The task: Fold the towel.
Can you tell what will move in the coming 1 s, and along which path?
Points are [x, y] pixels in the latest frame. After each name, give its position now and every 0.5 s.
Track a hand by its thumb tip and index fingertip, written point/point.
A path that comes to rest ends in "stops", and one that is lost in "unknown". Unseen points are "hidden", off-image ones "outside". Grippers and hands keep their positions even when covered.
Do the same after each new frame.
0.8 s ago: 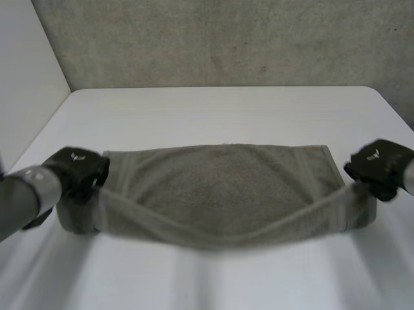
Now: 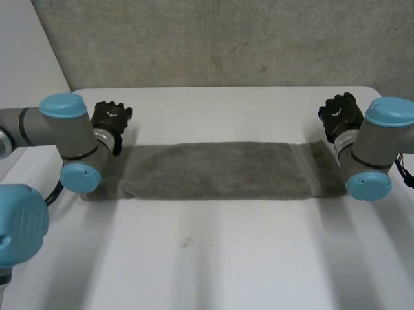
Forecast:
left robot hand: [116, 154]/[130, 110] [117, 154]/[121, 99] [116, 169]/[113, 109]
right robot hand: [331, 141]/[320, 113] [348, 162]/[330, 114] [345, 191]/[332, 160]

